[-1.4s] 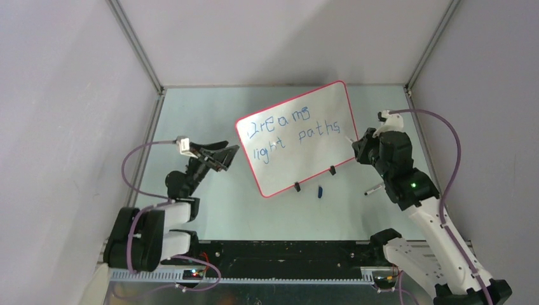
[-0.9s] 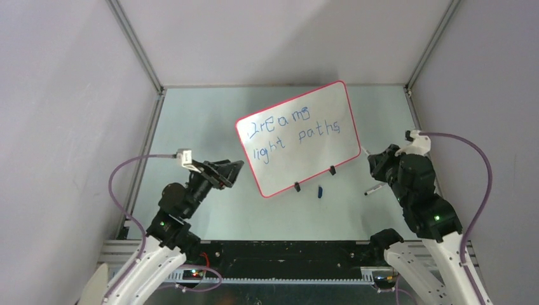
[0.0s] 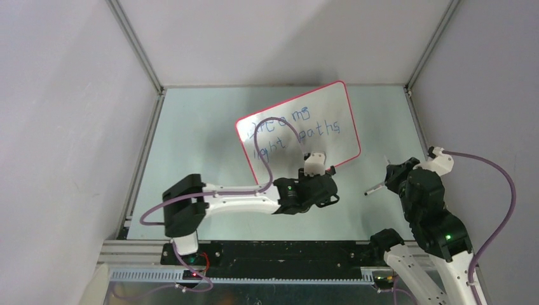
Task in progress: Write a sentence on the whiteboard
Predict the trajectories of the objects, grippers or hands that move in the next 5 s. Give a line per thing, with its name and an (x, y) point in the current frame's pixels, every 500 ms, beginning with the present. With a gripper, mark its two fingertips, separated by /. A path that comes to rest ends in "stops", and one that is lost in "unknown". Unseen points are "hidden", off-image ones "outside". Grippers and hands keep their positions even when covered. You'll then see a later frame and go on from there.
blue marker cap: hidden hidden hidden hidden hidden (302, 161) (295, 157) (285, 153) stops
white marker with blue ink: (391, 170) (393, 169) (393, 169) (393, 169) (392, 170) (368, 171) (343, 173) (323, 170) (310, 166) (306, 163) (304, 162)
robot's left gripper: (314, 188)/(328, 190) (316, 195)/(329, 199) (311, 190)/(322, 193) (315, 189)/(323, 191) (317, 191)/(317, 191) (304, 163)/(304, 163) (289, 155)/(289, 155) (278, 149)/(278, 149) stops
robot's right gripper: (391, 166)/(392, 167) (393, 166)/(395, 167) (393, 166)/(395, 167) (393, 166)/(395, 167) (392, 166)/(394, 167) (371, 169)/(373, 169) (341, 169)/(342, 169) (315, 172)/(316, 171) (311, 166)/(312, 165) stops

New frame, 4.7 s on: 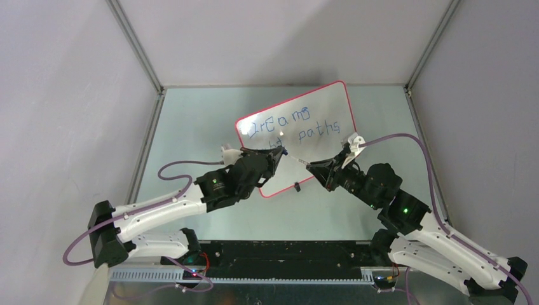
blue marker cap: (284, 151) (285, 151) (286, 150) (288, 149) (290, 143) (308, 138) (321, 166) (312, 199) stops
white marker with blue ink: (305, 163) (304, 162) (302, 161) (302, 159) (304, 155) (320, 148) (333, 170) (325, 196) stops
robot's left gripper: (281, 149)/(281, 149) (283, 149)/(283, 149) (285, 149)/(285, 149) (285, 150)/(285, 150) (289, 142)/(289, 142) (294, 153)/(295, 146) (231, 168)/(239, 154) (212, 167)/(231, 160) (196, 165)/(218, 157) (170, 169)/(193, 158) (170, 162)/(192, 154)
robot's right gripper: (308, 165)/(309, 164) (306, 163)/(308, 162) (306, 162)/(308, 161) (297, 160)/(299, 158) (298, 152)/(300, 151) (312, 148)/(314, 147) (337, 176)/(338, 175) (319, 200)/(321, 200) (329, 176)/(349, 181) (367, 153)/(391, 161) (363, 161)/(386, 166)

